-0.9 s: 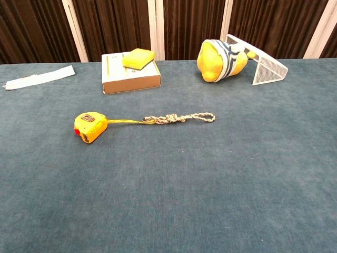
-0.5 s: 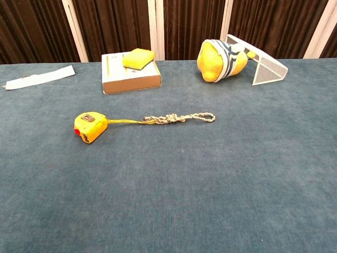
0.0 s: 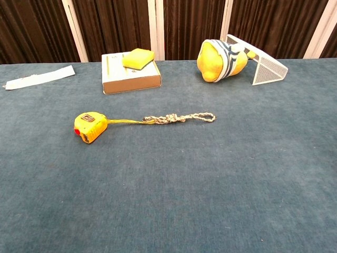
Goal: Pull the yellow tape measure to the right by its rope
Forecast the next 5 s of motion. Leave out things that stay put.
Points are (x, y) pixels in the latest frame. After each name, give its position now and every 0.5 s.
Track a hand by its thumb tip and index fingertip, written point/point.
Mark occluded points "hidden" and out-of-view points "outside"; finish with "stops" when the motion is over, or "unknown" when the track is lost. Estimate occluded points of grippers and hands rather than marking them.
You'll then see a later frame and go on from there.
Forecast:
yellow tape measure: (91, 126) (91, 126) (91, 126) (91, 126) (91, 126) (91, 126) (91, 126) (91, 126) (91, 126) (91, 126) (104, 126)
knotted beige rope: (179, 118) (179, 118) (179, 118) (179, 118) (179, 118) (179, 118) (179, 118) (179, 118) (179, 118) (181, 115) (195, 110)
robot hand: outside (292, 89)/(282, 69) (237, 100)/(234, 88) (223, 111)/(222, 104) (220, 121)/(220, 114) (210, 121)/(210, 116) (203, 122)/(203, 116) (200, 121)/(200, 116) (199, 119)/(200, 116) (203, 115)/(204, 112) (221, 107)/(221, 103)

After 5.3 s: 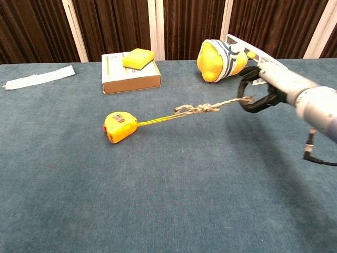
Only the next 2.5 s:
yellow tape measure: (121, 126) (178, 127) (246, 124) (303, 119) (309, 120) (309, 120)
knotted beige rope: (212, 107) (271, 95) (321, 82) hidden hidden hidden
robot hand: (240, 102)/(240, 98) (287, 91)/(287, 86) outside outside outside outside

